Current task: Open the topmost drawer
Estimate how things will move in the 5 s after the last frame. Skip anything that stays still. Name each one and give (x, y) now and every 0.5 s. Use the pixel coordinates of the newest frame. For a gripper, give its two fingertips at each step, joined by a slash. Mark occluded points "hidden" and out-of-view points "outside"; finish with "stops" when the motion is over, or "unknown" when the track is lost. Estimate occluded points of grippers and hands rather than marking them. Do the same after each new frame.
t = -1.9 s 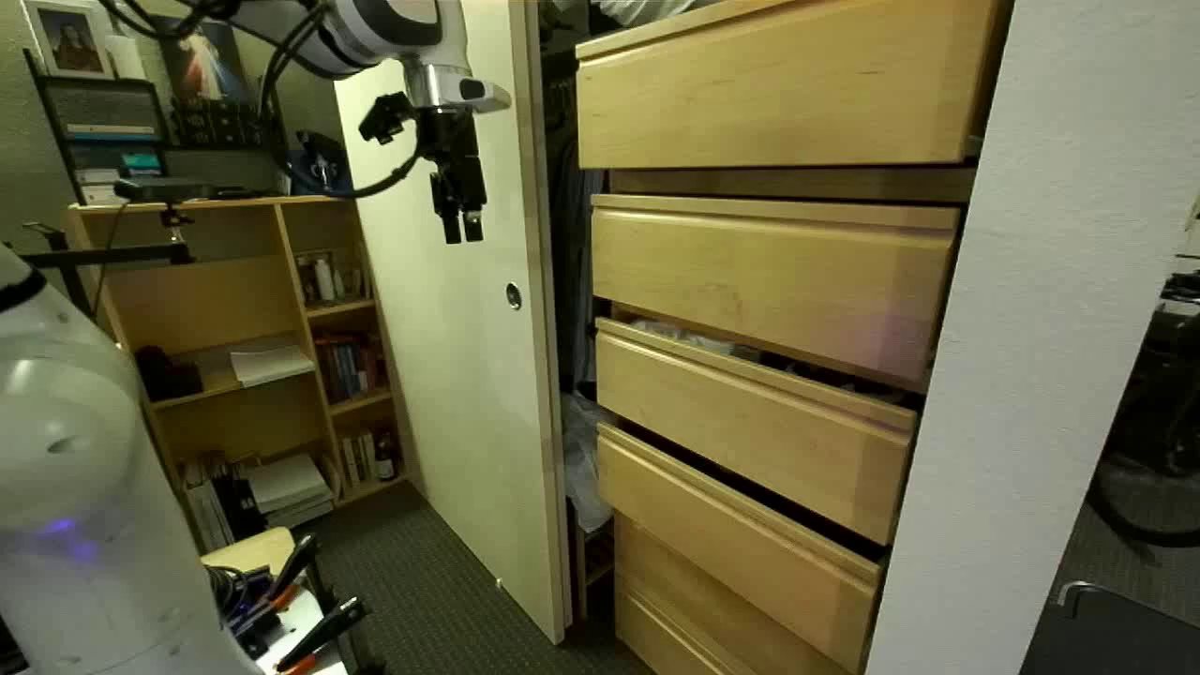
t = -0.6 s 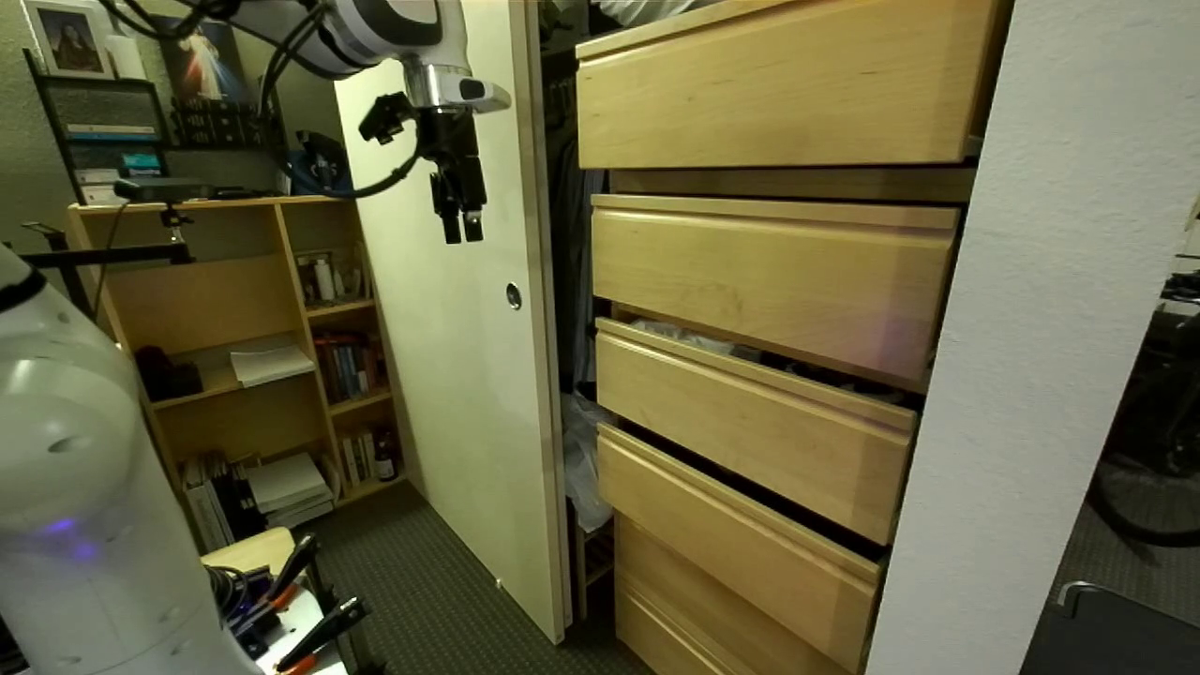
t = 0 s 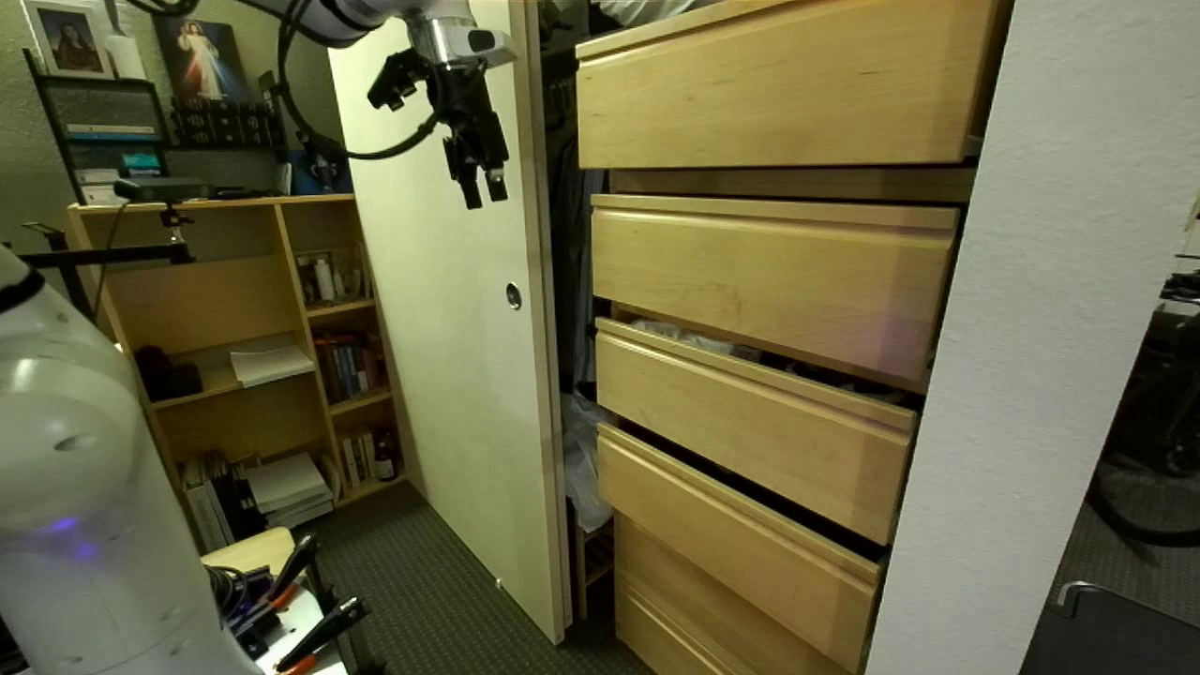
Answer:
gripper: (499, 201)/(478, 209) (523, 147)/(490, 167) (568, 106)/(531, 135) (603, 78)/(563, 114) (621, 50)/(581, 93) (629, 26)/(589, 76) outside/(595, 49) outside/(579, 33) outside/(575, 40) (632, 4)/(585, 47) outside/(593, 42)

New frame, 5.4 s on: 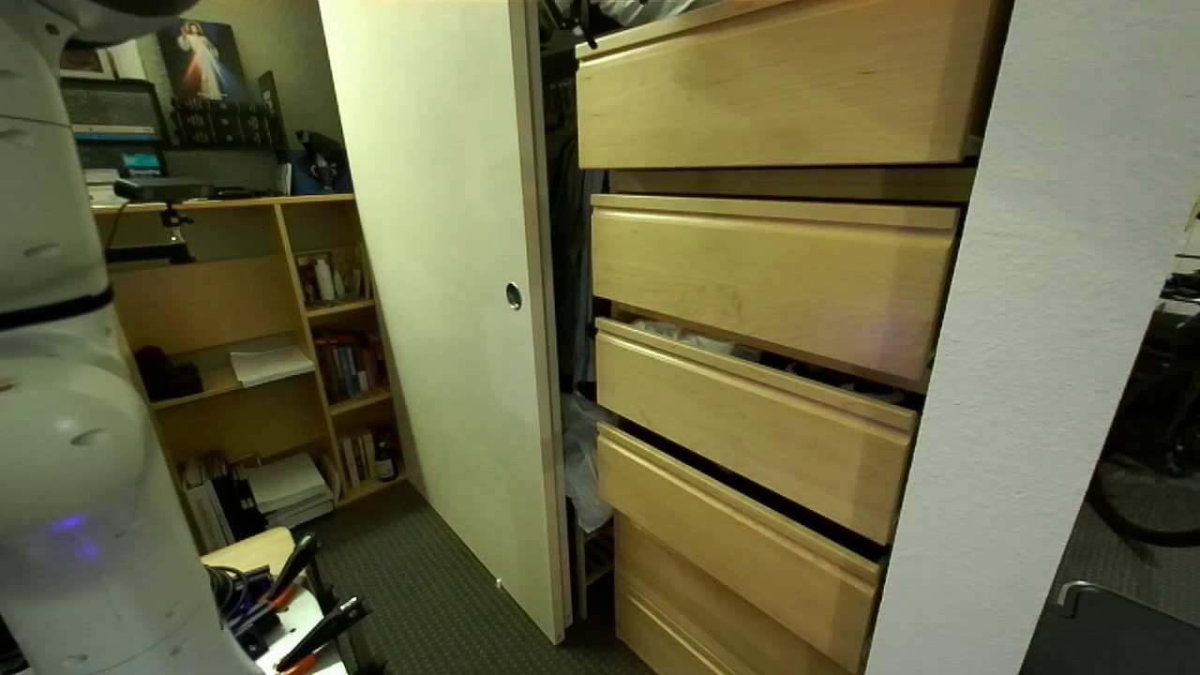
gripper: (645, 4)/(598, 46) (657, 11)/(611, 51) (668, 20)/(621, 59) (668, 20)/(622, 59) (668, 21)/(623, 59) (668, 22)/(624, 60) (670, 22)/(626, 61) (674, 8)/(630, 49) (677, 18)/(633, 58) (678, 49)/(634, 85) (668, 54)/(623, 88)

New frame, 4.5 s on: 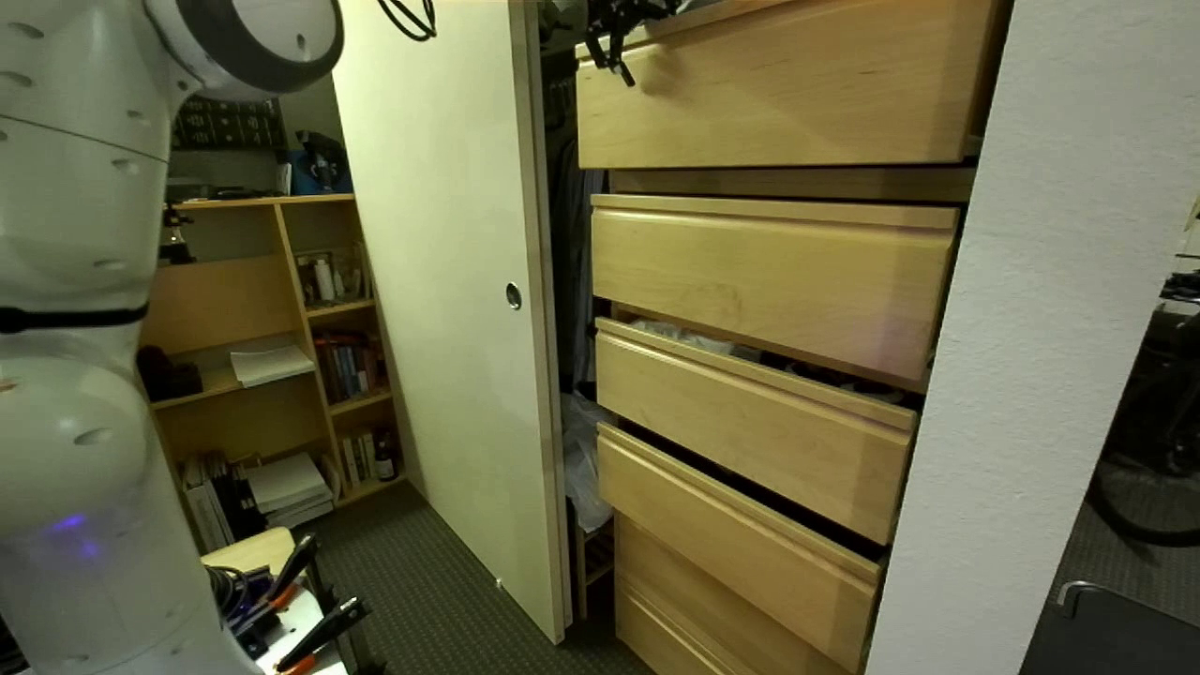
light wooden drawer: (780, 88) (776, 87) (773, 86) (762, 86) (752, 85) (742, 84) (731, 83) (720, 82) stops
gripper: (678, 47)/(635, 83) (669, 54)/(624, 88) (655, 55)/(608, 87) (631, 46)/(582, 79) (599, 45)/(548, 77) (580, 44)/(526, 76) (556, 38)/(499, 70) (531, 24)/(472, 58) (517, 16)/(457, 52) stops

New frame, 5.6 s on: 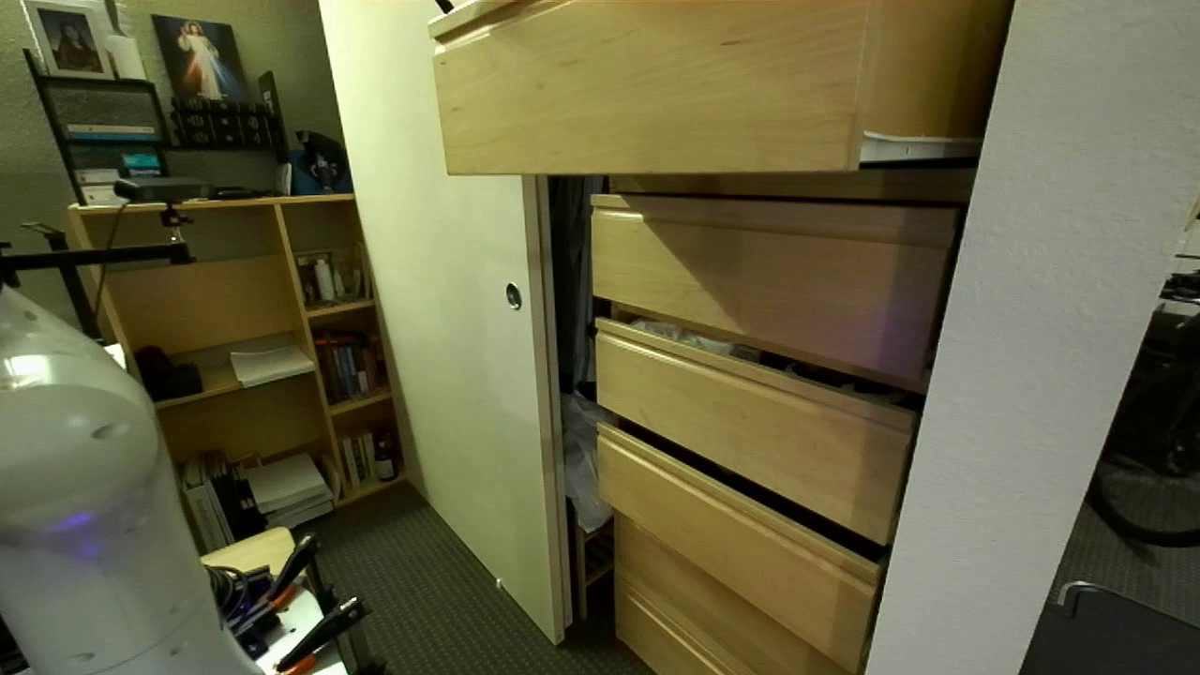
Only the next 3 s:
gripper: outside/(454, 9) outside outside/(425, 15) (446, 12)/(405, 42) (438, 55)/(399, 78) (446, 82)/(407, 102) (450, 91)/(411, 111)

